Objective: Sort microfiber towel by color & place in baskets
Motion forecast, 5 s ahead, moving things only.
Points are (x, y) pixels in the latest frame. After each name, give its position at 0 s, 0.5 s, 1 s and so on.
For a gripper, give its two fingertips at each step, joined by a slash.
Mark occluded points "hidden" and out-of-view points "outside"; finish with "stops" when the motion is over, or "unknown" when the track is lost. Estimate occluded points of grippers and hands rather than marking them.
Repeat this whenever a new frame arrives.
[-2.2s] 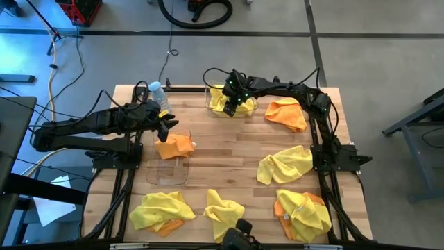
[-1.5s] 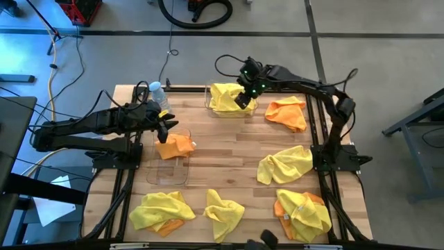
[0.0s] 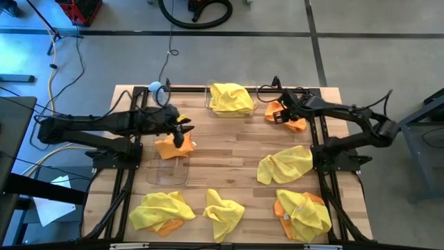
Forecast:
orange microfiber towel: (286, 114) (286, 116) (275, 116) (265, 116) (255, 118) (256, 124) (248, 122) (223, 138) (197, 153) (174, 167) (167, 169)
robot's left gripper: (191, 121)/(194, 127) (203, 119)/(206, 124) (216, 121)/(219, 127) (245, 117)/(248, 124) (254, 115)/(258, 121) (258, 119)/(258, 120) (245, 118)/(245, 118) (202, 138)/(202, 138) (188, 153)/(188, 153) (174, 160)/(174, 160) (167, 164)/(167, 164)
robot's right gripper: (284, 117)/(290, 115) (286, 124)/(289, 122) (277, 131)/(277, 131) (265, 127)/(265, 127) (261, 121)/(261, 121) (261, 122)/(261, 122) (266, 128)/(268, 123) (277, 129)/(282, 124) (277, 129)/(281, 125) (269, 135)/(273, 131) (270, 133)/(273, 129)

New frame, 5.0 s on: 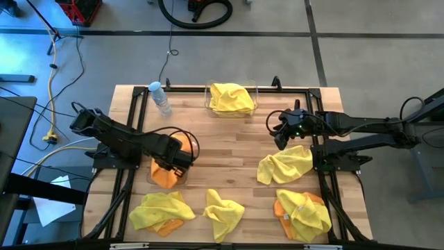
yellow microfiber towel: (285, 165) (285, 165) (285, 165) (285, 165) (285, 165) (285, 165) (284, 166) (282, 163) (266, 126) (236, 98) (230, 96)
robot's left gripper: (167, 164)/(167, 164) (168, 161)/(171, 163) (175, 155)/(179, 160) (179, 144)/(182, 149) (189, 134)/(191, 139) stops
robot's right gripper: (270, 133)/(273, 129) (270, 133)/(273, 129) (273, 134)/(277, 130) (279, 142)/(285, 140) (282, 159)/(288, 157) (284, 167)/(290, 165) (282, 162)/(288, 160) (277, 165)/(280, 163) (266, 130)/(266, 130) (246, 94)/(246, 94) (245, 97)/(245, 97)

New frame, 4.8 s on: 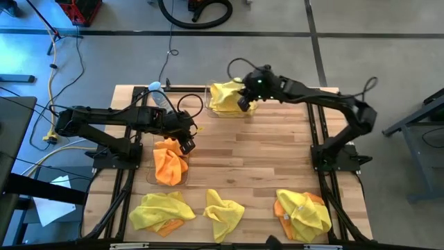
robot's left gripper: (190, 133)/(193, 137) (185, 123)/(187, 128) (176, 119)/(178, 124) (166, 117)/(168, 122) (164, 116)/(166, 121) (164, 116)/(166, 121) (164, 116)/(167, 121) (171, 120)/(174, 124) (182, 127)/(186, 130) (168, 155)/(173, 156) (156, 184)/(162, 185)
robot's right gripper: (239, 92)/(239, 92) (244, 96)/(244, 96) (246, 100)/(246, 100) (246, 98)/(250, 96) (232, 92)/(237, 91) (231, 106)/(236, 105) (232, 94)/(236, 93) (241, 108)/(244, 104) (264, 118)/(266, 115) (269, 125)/(272, 121) (269, 125)/(271, 121)

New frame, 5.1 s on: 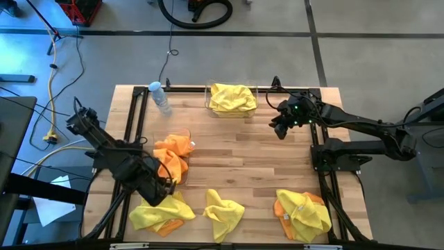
yellow microfiber towel: (161, 210) (161, 210) (161, 211) (161, 212) (182, 191) (203, 171) (224, 146) (236, 113) (230, 120) (233, 116) (234, 103)
robot's left gripper: (155, 187)/(161, 188) (158, 198)/(163, 200) (158, 201)/(161, 206) (160, 207)/(162, 212) (163, 214)/(163, 214) (192, 179)/(192, 179) (223, 123)/(223, 123) (242, 99)/(242, 99) (240, 99)/(240, 99) (237, 98)/(238, 100) (217, 100)/(221, 106)
robot's right gripper: (269, 125)/(271, 121) (269, 124)/(272, 121) (269, 123)/(272, 120) (269, 123)/(272, 121) (269, 122)/(272, 119) (262, 118)/(265, 114) (255, 120)/(254, 108) (239, 115)/(239, 103) (235, 124)/(234, 123) (236, 118)/(236, 118) (239, 100)/(239, 100)

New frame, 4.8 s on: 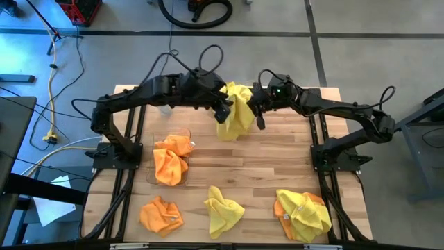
yellow microfiber towel: (235, 113) (232, 89) (226, 83) (226, 94) (227, 96) (225, 98) (225, 103) (224, 105) (225, 103) (227, 93) (224, 99)
robot's left gripper: (228, 97)/(232, 102) (204, 109)/(208, 116) (184, 111)/(188, 116) (166, 103)/(170, 109) (164, 102)/(168, 108) (164, 103)/(168, 108) (165, 104)/(169, 108) (167, 105)/(172, 109) stops
robot's right gripper: (238, 110)/(238, 110) (236, 83)/(236, 83) (233, 74)/(233, 74) (233, 91)/(233, 91) (234, 97)/(235, 97) (231, 86)/(236, 81) (230, 99)/(234, 95) (222, 103)/(224, 96) (227, 102)/(227, 102) (235, 69)/(235, 69) (225, 89)/(225, 89)

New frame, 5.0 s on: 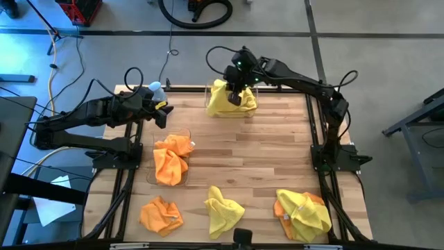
robot's left gripper: (168, 103)/(173, 107) (168, 103)/(173, 107) (168, 103)/(173, 107) (167, 102)/(172, 106) (167, 102)/(172, 106) (167, 102)/(172, 106) (167, 102)/(172, 107) (166, 100)/(171, 105) (166, 99)/(171, 104) (176, 106)/(182, 110) (172, 128)/(179, 130)
robot's right gripper: (225, 89)/(225, 89) (218, 87)/(218, 87) (225, 86)/(225, 86) (223, 80)/(223, 80) (226, 88)/(226, 88) (223, 102)/(224, 101) (223, 100)/(226, 96) (227, 92)/(232, 87) (244, 102)/(249, 97) (270, 109)/(276, 105) (272, 117)/(277, 112)

